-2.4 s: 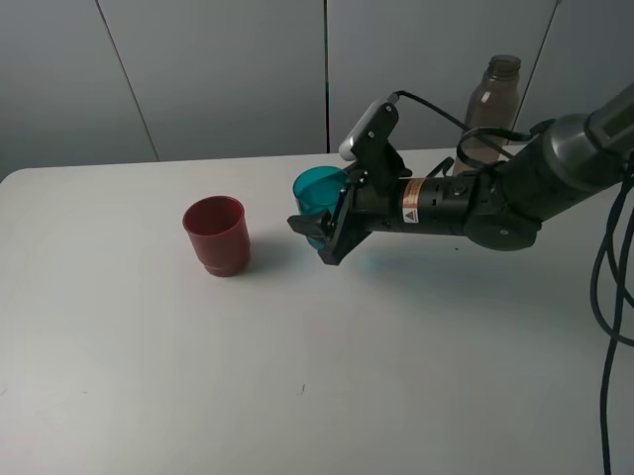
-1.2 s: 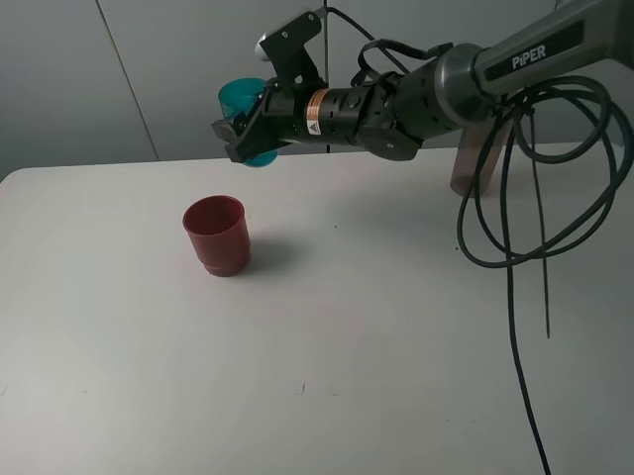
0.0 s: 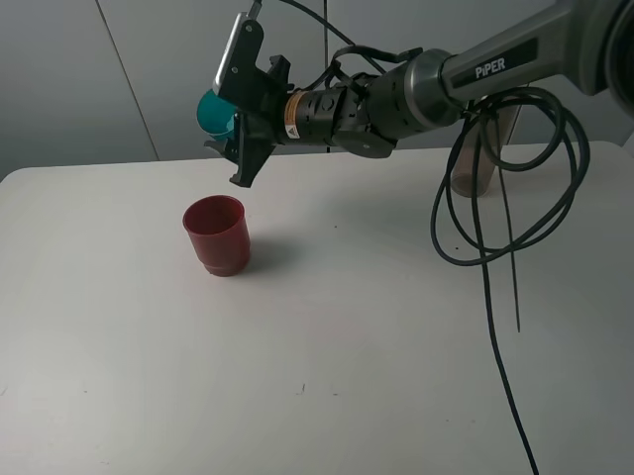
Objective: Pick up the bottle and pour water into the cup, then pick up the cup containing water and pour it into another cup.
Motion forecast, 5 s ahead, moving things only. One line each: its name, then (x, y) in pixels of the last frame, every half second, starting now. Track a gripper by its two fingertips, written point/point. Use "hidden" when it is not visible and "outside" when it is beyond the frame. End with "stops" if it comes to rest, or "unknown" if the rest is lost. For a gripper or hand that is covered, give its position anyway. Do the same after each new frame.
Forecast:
teal translucent cup: (227, 117) (224, 118) (224, 116) (222, 111) (219, 105) (211, 95) (209, 91) (203, 96) (199, 98) stops
black robot gripper: (205, 144)/(217, 96) (212, 148)/(214, 91) (218, 148)/(211, 88) (220, 144)/(207, 84) (222, 137)/(201, 79) (217, 123)/(191, 72) (218, 115)/(184, 71) (213, 113)/(176, 80) (211, 111)/(171, 87) (211, 106)/(170, 92) (209, 114)/(170, 89)

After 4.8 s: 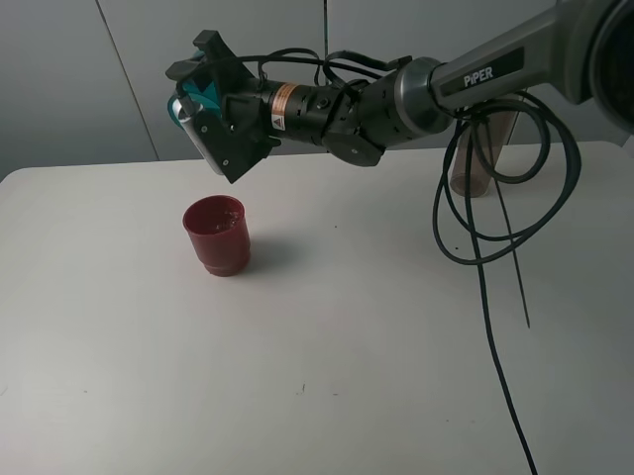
teal translucent cup: (198, 98) (199, 99) (213, 88) (277, 101) (381, 142) (405, 191) (396, 212) stops
black robot gripper: (211, 105)/(170, 94) (201, 118)/(176, 83) (180, 107)/(204, 72) (240, 110)/(263, 91) (342, 144)/(364, 128) (369, 190)/(388, 172) (361, 209)/(378, 191) (355, 214)/(380, 188) (361, 230)/(394, 196) (394, 245)/(427, 210) (527, 204)/(553, 177)

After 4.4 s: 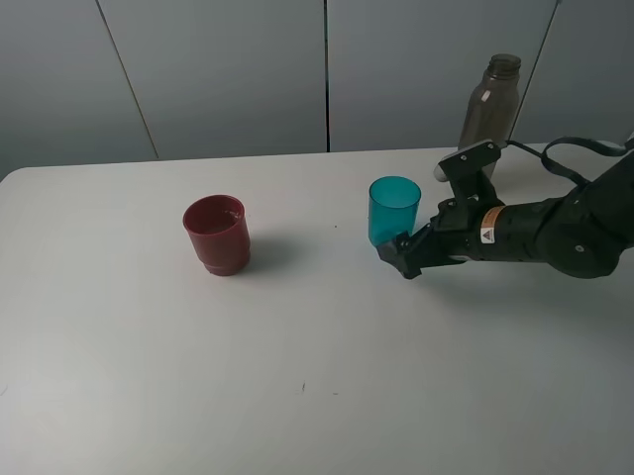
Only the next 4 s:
black robot gripper: (378, 250)/(412, 214) (511, 209)/(538, 181) (611, 178)/(632, 156) outside outside outside outside outside outside

